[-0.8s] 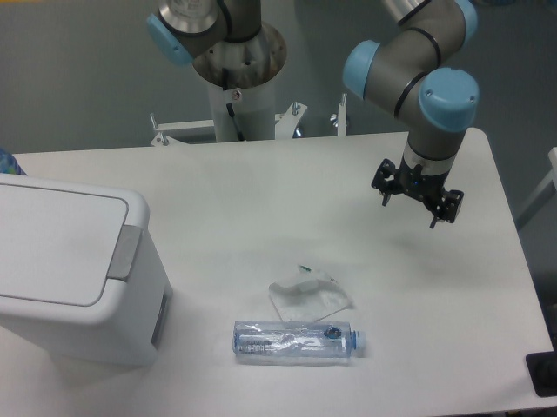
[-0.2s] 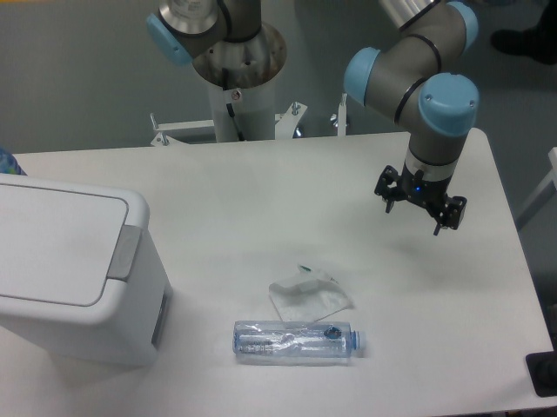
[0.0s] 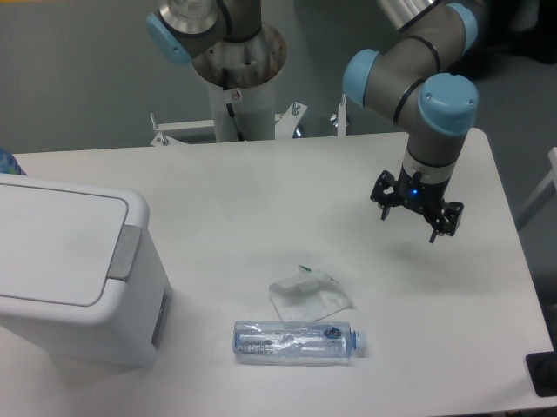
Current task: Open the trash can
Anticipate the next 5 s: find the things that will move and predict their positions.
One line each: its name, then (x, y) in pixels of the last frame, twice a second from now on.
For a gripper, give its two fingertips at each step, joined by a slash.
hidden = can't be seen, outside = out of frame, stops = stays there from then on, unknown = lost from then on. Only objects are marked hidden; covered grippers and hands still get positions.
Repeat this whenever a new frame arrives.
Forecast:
gripper: (434, 235)/(390, 214) (426, 245)/(380, 225) (407, 256)/(356, 239) (384, 264)/(331, 246) (333, 279)/(272, 266) (255, 285)/(190, 271) (198, 275)/(129, 259) (201, 276)/(134, 261) (202, 277)/(137, 262) (202, 276)/(137, 262) (195, 275)/(130, 259)

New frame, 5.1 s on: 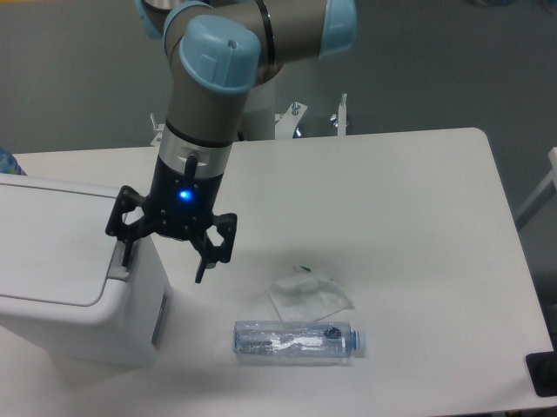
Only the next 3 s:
gripper: (196, 275)/(130, 260) (197, 278)/(131, 263) (195, 276)/(129, 260) (299, 274)/(234, 264) (422, 262)/(362, 251) (440, 263)/(386, 245) (429, 264)/(380, 240)

